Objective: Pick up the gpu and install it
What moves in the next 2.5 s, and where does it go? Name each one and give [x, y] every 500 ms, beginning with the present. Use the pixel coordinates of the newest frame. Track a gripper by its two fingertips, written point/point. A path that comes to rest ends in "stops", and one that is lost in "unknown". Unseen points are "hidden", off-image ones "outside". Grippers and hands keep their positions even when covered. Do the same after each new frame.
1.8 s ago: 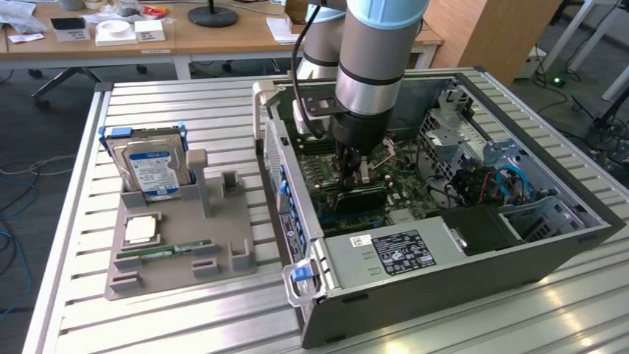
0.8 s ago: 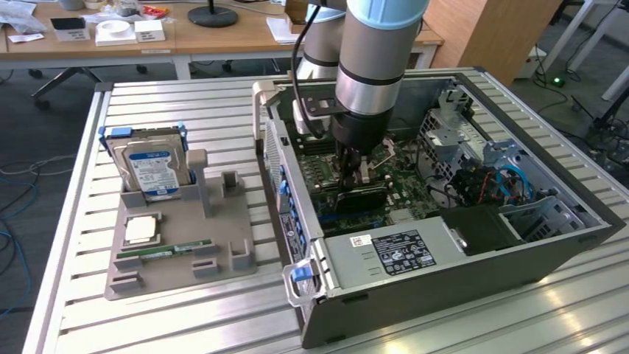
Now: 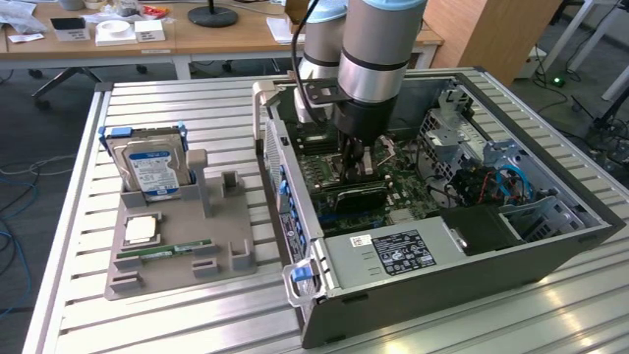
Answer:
gripper: [346, 183]/[346, 183] [349, 179]/[349, 180] [352, 176]/[352, 177] [354, 173]/[354, 174] [356, 170]/[356, 170] [356, 168]/[356, 168]

